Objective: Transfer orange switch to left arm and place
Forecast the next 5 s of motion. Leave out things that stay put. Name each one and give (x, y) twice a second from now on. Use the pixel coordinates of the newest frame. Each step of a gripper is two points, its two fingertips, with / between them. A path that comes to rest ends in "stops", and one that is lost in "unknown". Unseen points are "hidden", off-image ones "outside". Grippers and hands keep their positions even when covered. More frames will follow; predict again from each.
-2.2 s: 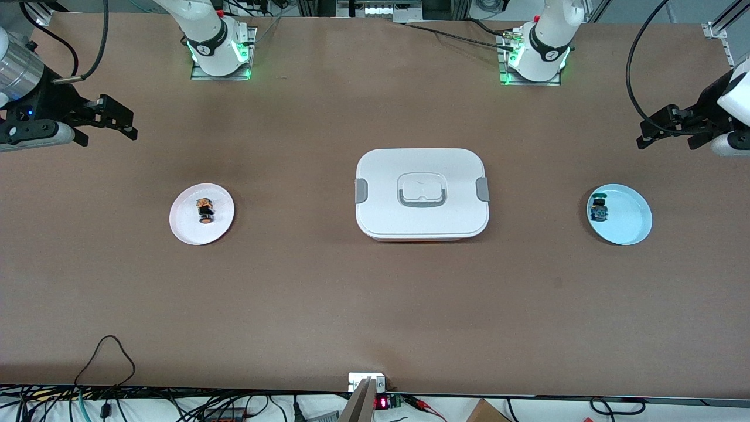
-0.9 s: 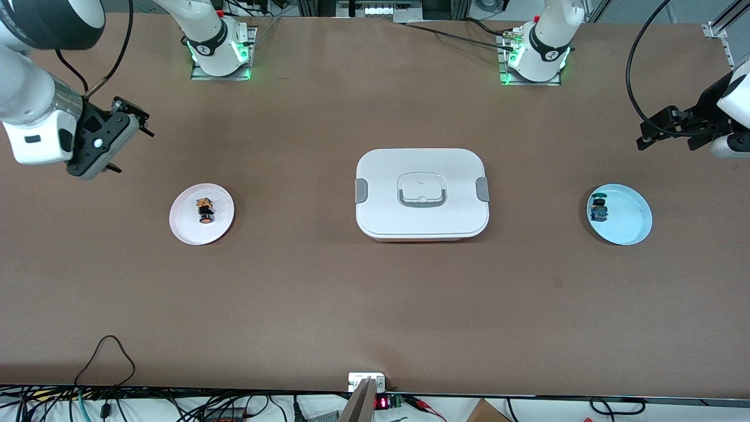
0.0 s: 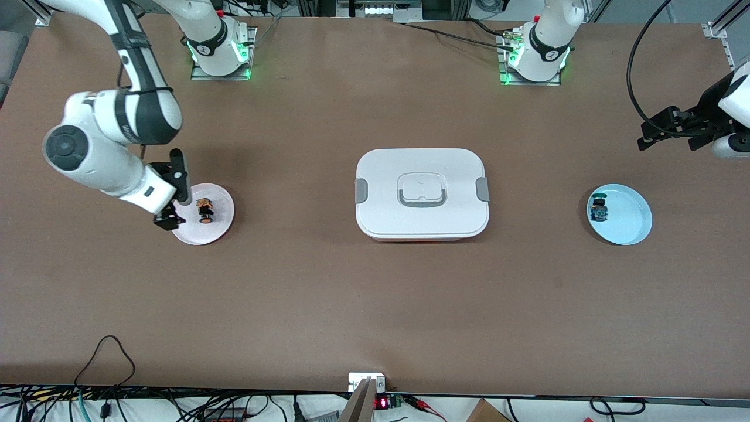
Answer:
orange and black switch: (205, 210) (205, 210) (205, 210) (205, 210) (205, 210) (205, 210) (197, 210) (168, 204) (133, 191) (133, 182) (188, 172)
robot's left gripper: (641, 146)/(688, 146) (643, 146)/(689, 146) (643, 147)/(690, 147) (644, 147)/(690, 147) (644, 147)/(690, 147) (644, 147)/(690, 147) (644, 147)/(690, 147) (643, 147)/(690, 147) (618, 151)/(661, 152) (599, 152)/(637, 155) (596, 138)/(625, 146)
robot's right gripper: (180, 221)/(176, 189) (207, 224)/(198, 196) (201, 221)/(195, 194) (205, 219)/(199, 192) (207, 221)/(202, 195) (209, 221)/(205, 200) (206, 223)/(203, 203) (177, 211)/(175, 187) (134, 197)/(133, 168) (142, 196)/(140, 167) (190, 182)/(187, 153)

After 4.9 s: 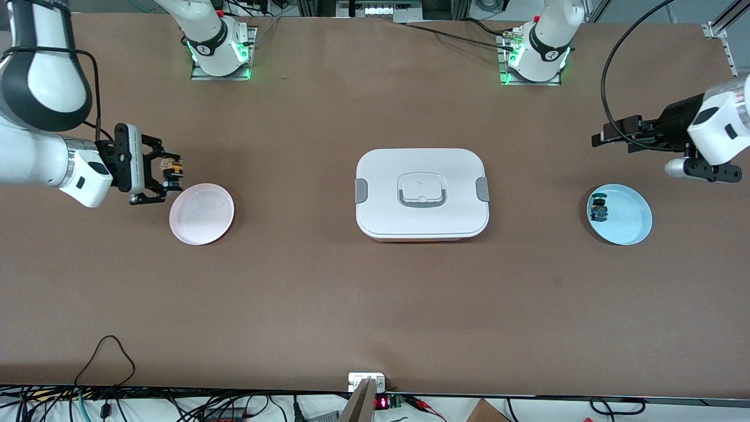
orange and black switch: (172, 175) (249, 161) (325, 148) (397, 138) (432, 143) (433, 159) (435, 175) stops
robot's left gripper: (594, 142)/(627, 148) (609, 132)/(620, 144) (577, 122)/(573, 147) (533, 142)/(522, 158) (512, 152)/(501, 164) (495, 154)/(485, 166) (478, 162)/(469, 173) (459, 168)/(453, 177) (450, 171)/(442, 179) (439, 172)/(432, 178) (430, 172)/(427, 175)
robot's right gripper: (180, 188)/(178, 159) (236, 172)/(230, 142) (316, 161)/(308, 129) (408, 153)/(406, 118) (442, 163)/(442, 129) (441, 189)/(444, 156) stops

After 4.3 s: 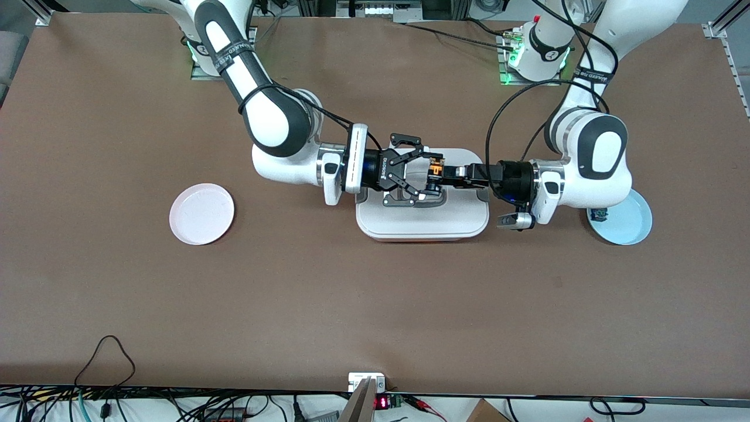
orange and black switch: (435, 175) (435, 175) (435, 175) (435, 175) (434, 175) (441, 173) (477, 170) (541, 168) (590, 170) (628, 176) (642, 191)
robot's left gripper: (443, 172)/(435, 179) (436, 172)/(431, 178) (429, 172)/(427, 175) (429, 172)/(426, 175) (428, 173)/(426, 176) (429, 170)/(426, 174) (472, 165)/(472, 171) (529, 161)/(533, 167) (589, 161)/(597, 171) (630, 166)/(637, 181) (659, 190)/(664, 205)
robot's right gripper: (440, 191)/(443, 158) (440, 191)/(443, 158) (440, 191)/(443, 158) (440, 192)/(443, 159) (428, 203)/(432, 159) (348, 216)/(345, 169) (280, 187)/(271, 143) (212, 164)/(200, 122) (141, 140)/(147, 97) (91, 111)/(128, 84) (71, 126)/(117, 117)

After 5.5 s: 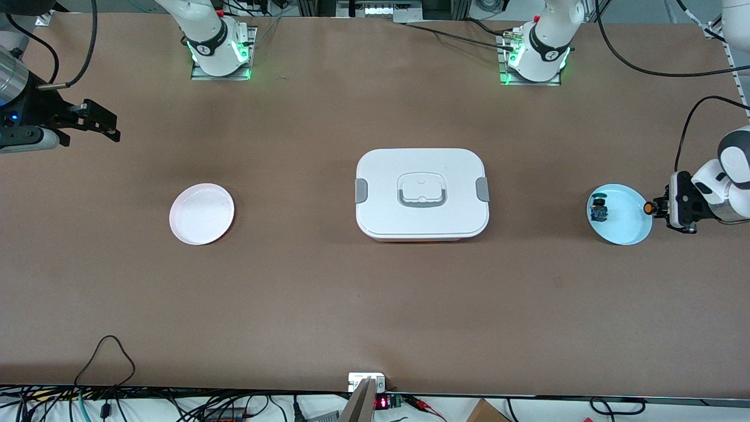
orange and black switch: (656, 207) (649, 207) (641, 205) (633, 203) (627, 205) (621, 210) stops
robot's left gripper: (657, 202)/(657, 216) (651, 203)/(651, 218) (638, 199)/(638, 213) (633, 197)/(633, 210) (626, 197)/(626, 211) (624, 198)/(625, 220) (635, 195)/(638, 225) (670, 203)/(675, 238) (708, 196)/(732, 235) (697, 196)/(744, 228) (625, 163)/(670, 180)

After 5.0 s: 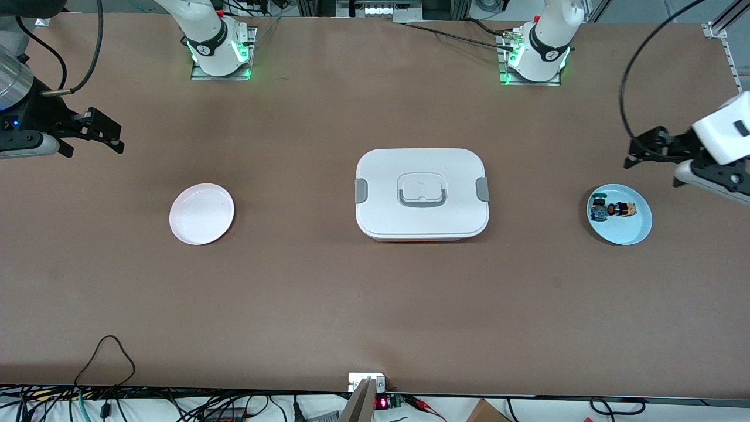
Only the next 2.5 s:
robot's left gripper: (628, 165)/(673, 182) (629, 151)/(674, 152) (630, 160)/(673, 160) (636, 161)/(680, 160) (642, 159)/(687, 158) (656, 153)/(702, 152)

